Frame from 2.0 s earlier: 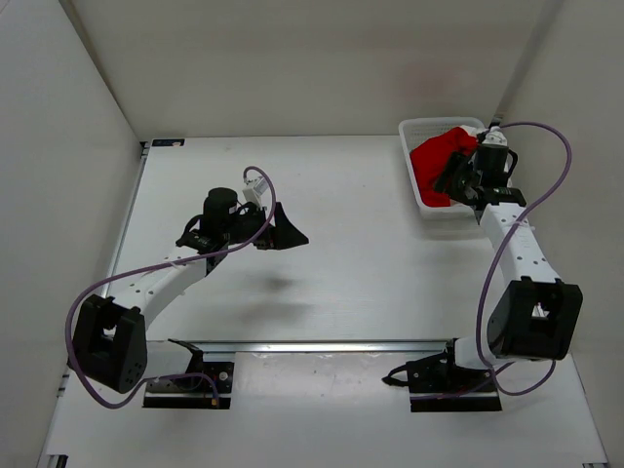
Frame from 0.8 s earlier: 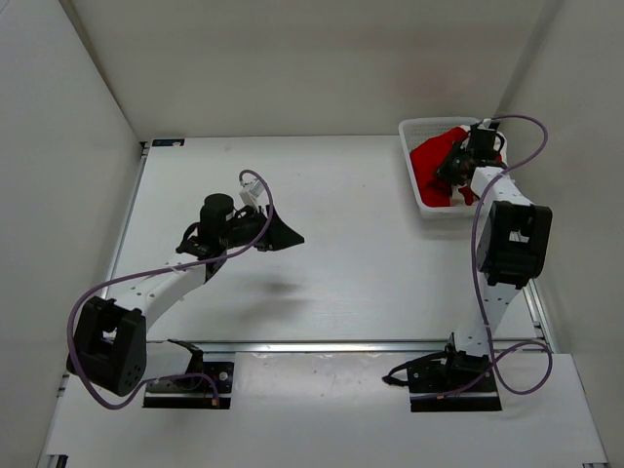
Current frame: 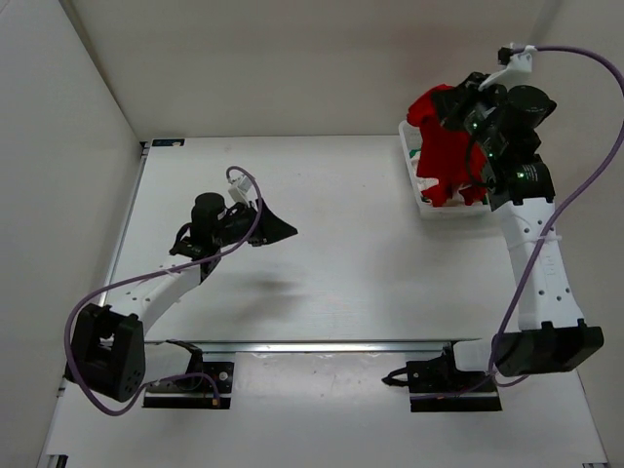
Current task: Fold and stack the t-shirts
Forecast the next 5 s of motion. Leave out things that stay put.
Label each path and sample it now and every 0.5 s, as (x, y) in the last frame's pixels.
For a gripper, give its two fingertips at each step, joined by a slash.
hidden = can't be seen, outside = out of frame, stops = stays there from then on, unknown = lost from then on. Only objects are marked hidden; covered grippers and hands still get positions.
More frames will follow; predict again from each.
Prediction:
red t-shirt: (449, 147) (355, 172) (317, 261) (312, 287) (310, 274) (305, 236) stops
robot's left gripper: (288, 231)/(297, 230) (264, 230)/(272, 225) (248, 224)/(257, 216) (244, 262)/(267, 253) (270, 255)/(270, 255) (243, 198)/(266, 184) (225, 266)/(235, 258) (226, 271)/(234, 262) (235, 268)/(235, 268) (238, 266)/(238, 266) (240, 266)/(240, 266)
robot's right gripper: (433, 93)/(433, 93) (397, 46)/(397, 46) (363, 219)/(363, 219) (380, 225)/(385, 226) (369, 271)/(375, 273) (363, 219)/(368, 221) (361, 262)/(365, 263) (345, 274)/(349, 274) (334, 267)/(339, 268) (323, 268)/(328, 269) (317, 266)/(323, 268)

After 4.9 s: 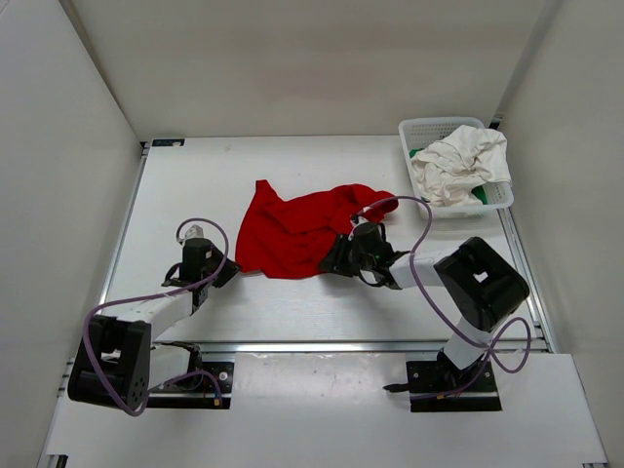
red t-shirt: (306, 232) (306, 232) (306, 232) (308, 231) (316, 244) (315, 249) (314, 250) (314, 250) (313, 220) (312, 176) (307, 194)
robot's left gripper: (240, 266)/(240, 266) (240, 264)/(240, 264) (241, 265)/(241, 265) (237, 254)/(237, 254) (221, 223)/(221, 223) (228, 231)/(228, 231) (232, 234)/(232, 234) (233, 234)/(233, 234) (245, 158)/(245, 158) (170, 80)/(170, 80) (208, 139)/(208, 139)
robot's right gripper: (317, 266)/(323, 268) (312, 262)/(319, 262) (320, 263)/(321, 263) (349, 263)/(349, 263) (381, 314)/(383, 314) (385, 311)/(393, 314) (375, 321)/(380, 323) (377, 320)/(378, 320) (398, 216)/(398, 216) (426, 78)/(426, 78) (386, 103)/(386, 103)

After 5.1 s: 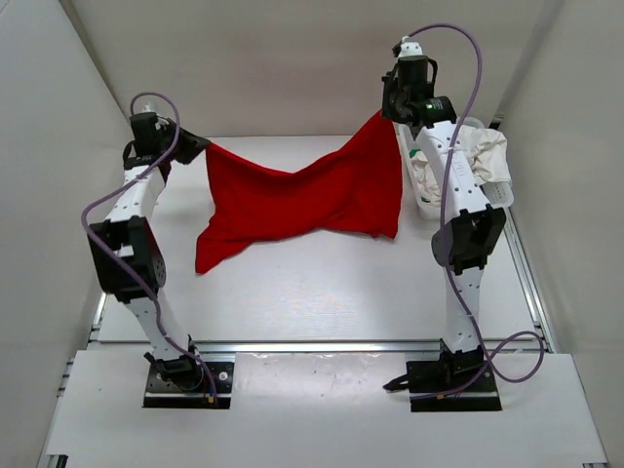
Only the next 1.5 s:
red t-shirt: (306, 197) (308, 99) (317, 167) (305, 210)
robot's left gripper: (208, 139)/(208, 139) (151, 50)/(151, 50) (189, 219)/(189, 219) (197, 256)/(197, 256)
robot's right gripper: (386, 103)/(386, 103) (434, 6)/(434, 6) (397, 252)/(397, 252) (389, 303)/(389, 303)

